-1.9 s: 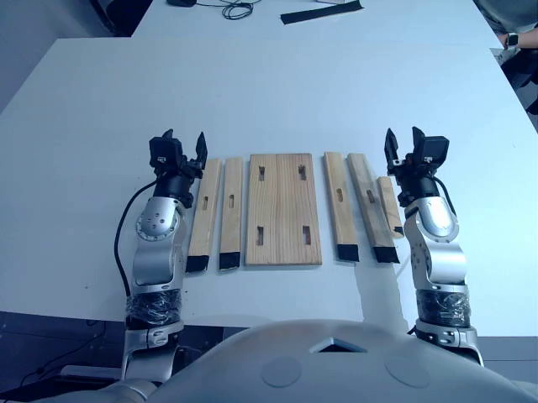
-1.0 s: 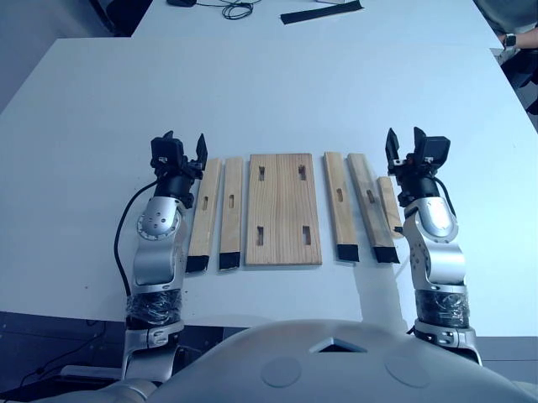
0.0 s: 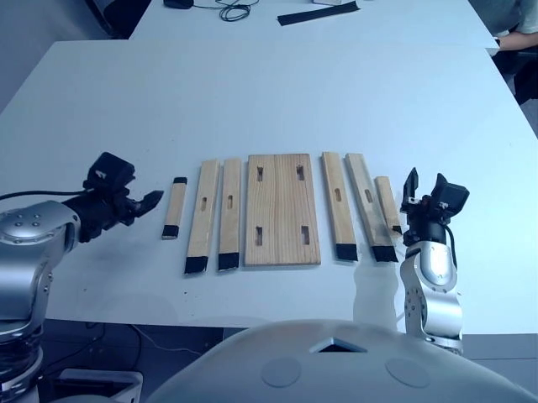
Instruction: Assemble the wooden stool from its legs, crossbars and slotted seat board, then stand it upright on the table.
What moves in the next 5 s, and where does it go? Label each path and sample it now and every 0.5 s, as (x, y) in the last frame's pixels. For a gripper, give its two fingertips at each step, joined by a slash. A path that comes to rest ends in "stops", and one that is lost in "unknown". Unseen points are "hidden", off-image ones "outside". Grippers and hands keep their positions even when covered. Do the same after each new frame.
short wooden crossbar with two black ends: (175, 208) (178, 205) (180, 201) (181, 200) (176, 196) (174, 196) (172, 183) (169, 161) (234, 76) (310, 72) (326, 79)
left gripper: (134, 177)/(163, 191) (147, 194)/(173, 203) (160, 210)/(182, 214) (162, 211)/(184, 214) (156, 205)/(175, 209) (159, 203)/(181, 209) (162, 192)/(182, 197) (164, 174)/(175, 176) (219, 95)/(232, 100) (289, 93)/(300, 100) (303, 100)/(315, 107)
right gripper: (414, 167)/(439, 173) (416, 164)/(441, 169) (418, 161)/(443, 165) (417, 161)/(442, 165) (414, 161)/(439, 164) (411, 160)/(437, 163) (411, 157)/(437, 160) (411, 154)/(437, 155) (382, 110)/(399, 111) (325, 99)/(334, 94) (313, 118)/(325, 110)

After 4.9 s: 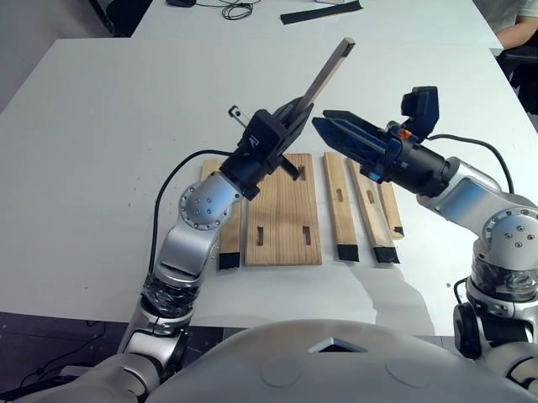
short wooden crossbar with two black ends: (325, 76) (328, 95) (333, 100) (332, 104) (331, 105) (369, 94) (412, 90) (401, 143) (393, 182) (389, 191) (386, 192)
left gripper: (303, 97)/(314, 103) (306, 113)/(316, 120) (310, 118)/(320, 125) (309, 120)/(318, 127) (308, 120)/(316, 128) (279, 114)/(290, 123) (242, 107)/(258, 118) (235, 108)/(252, 119) (233, 108)/(250, 119) (237, 106)/(253, 119) (240, 105)/(256, 118)
right gripper: (312, 120)/(324, 112) (315, 111)/(328, 103) (307, 105)/(319, 98) (304, 101)/(313, 96) (303, 102)/(311, 97) (343, 92)/(353, 83) (389, 90)/(401, 75) (380, 148)/(387, 132) (374, 189)/(378, 172) (371, 199)/(375, 182) (368, 200)/(371, 183)

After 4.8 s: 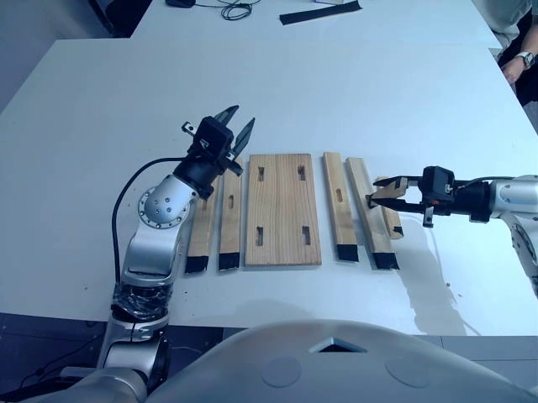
short wooden crossbar with two black ends: (388, 191) (383, 192) (379, 193) (374, 194) (379, 175) (368, 97) (350, 29) (349, 75) (374, 136) (395, 184) (399, 184)
left gripper: (239, 105)/(255, 118) (243, 106)/(259, 119) (247, 107)/(263, 120) (251, 107)/(266, 121) (249, 107)/(263, 120) (266, 126)/(280, 137) (302, 129)/(314, 133) (301, 94)/(314, 94) (268, 110)/(282, 114) (243, 124)/(257, 131) (247, 127)/(262, 135)
right gripper: (370, 200)/(373, 183) (366, 201)/(368, 184) (361, 201)/(363, 185) (357, 202)/(357, 186) (359, 181)/(362, 166) (355, 155)/(360, 141) outside (324, 69)/(334, 56) (351, 138)/(357, 123) (374, 193)/(377, 176) (380, 193)/(383, 176)

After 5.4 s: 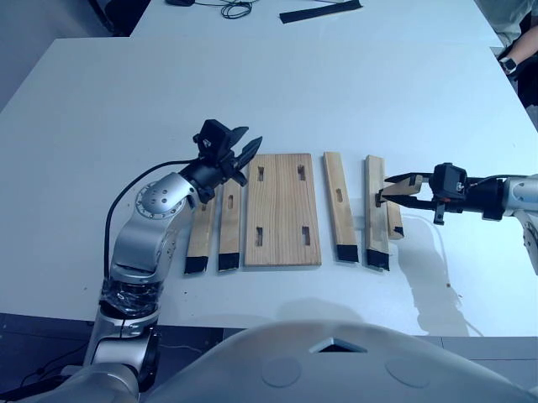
short wooden crossbar with two black ends: (400, 188) (399, 200) (388, 191) (380, 190) (377, 187) (382, 184) stops
left gripper: (249, 127)/(262, 136) (250, 127)/(264, 137) (256, 130)/(270, 140) (261, 133)/(275, 144) (265, 133)/(277, 144) (265, 131)/(278, 142) (262, 129)/(276, 139) stops
right gripper: (381, 196)/(384, 180) (380, 208)/(383, 192) (370, 200)/(372, 185) (362, 198)/(363, 183) (360, 194)/(361, 180) (360, 201)/(369, 178) (367, 178)/(378, 148) (352, 149)/(365, 118) (344, 154)/(355, 130) (344, 150)/(353, 131) (322, 215)/(325, 190)

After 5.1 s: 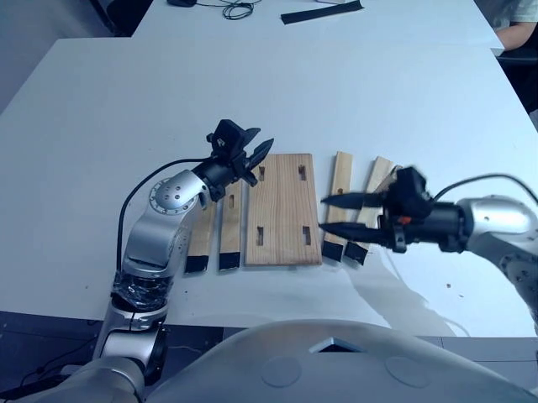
short wooden crossbar with two black ends: (384, 185) (384, 185) (372, 176) (371, 175) (371, 175) (403, 180) (401, 178) (391, 159) (394, 113) (392, 21) (366, 20)
slotted wooden leg with black end: (368, 211) (368, 211) (364, 200) (364, 199) (364, 199) (370, 186) (368, 184) (361, 176) (357, 132) (335, 55) (313, 60)
left gripper: (260, 128)/(274, 139) (260, 128)/(274, 139) (258, 132)/(272, 142) (252, 138)/(266, 147) (249, 137)/(263, 145) (249, 134)/(263, 142) (249, 133)/(264, 141) (248, 130)/(262, 138) (249, 120)/(262, 124) (291, 103)/(302, 106) (295, 86)/(307, 85)
right gripper: (319, 226)/(320, 201) (341, 254)/(343, 235) (370, 254)/(371, 235) (356, 230)/(372, 212) (357, 219)/(377, 205) (359, 221)/(383, 211) (362, 217)/(385, 206) (370, 205)/(390, 200) (365, 170)/(385, 164) (351, 110)/(375, 100) (339, 114)/(359, 100)

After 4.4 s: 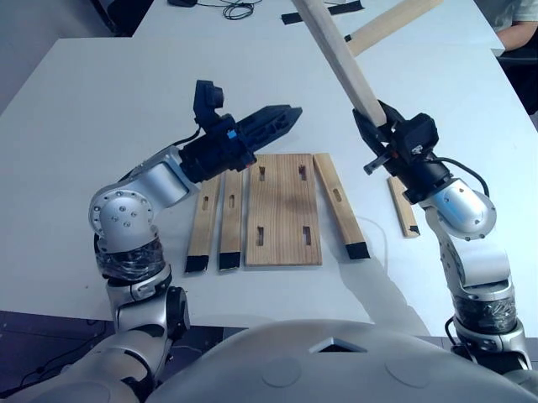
short wooden crossbar with two black ends: (395, 21) (370, 20) (345, 19) (345, 27) (342, 35) (339, 40) (327, 75) (308, 130) (293, 179) (291, 202) (291, 212)
slotted wooden leg with black end: (338, 55) (316, 59) (294, 64) (285, 70) (279, 79) (276, 85) (262, 106) (240, 140) (223, 171) (225, 194) (226, 200)
left gripper: (290, 106)/(302, 109) (295, 88)/(306, 88) (299, 71)/(311, 67) (297, 68)/(307, 64) (296, 68)/(305, 64) (294, 69)/(303, 65) (284, 92)/(292, 96) (268, 129)/(275, 147) (255, 164)/(261, 192) (255, 185)/(260, 214) (257, 193)/(260, 222)
right gripper: (353, 110)/(377, 100) (340, 114)/(361, 100) (328, 118)/(346, 101) (327, 124)/(342, 107) (325, 132)/(338, 115) (324, 136)/(336, 118) (344, 138)/(360, 119) (379, 141)/(399, 120) (406, 144)/(430, 121) stops

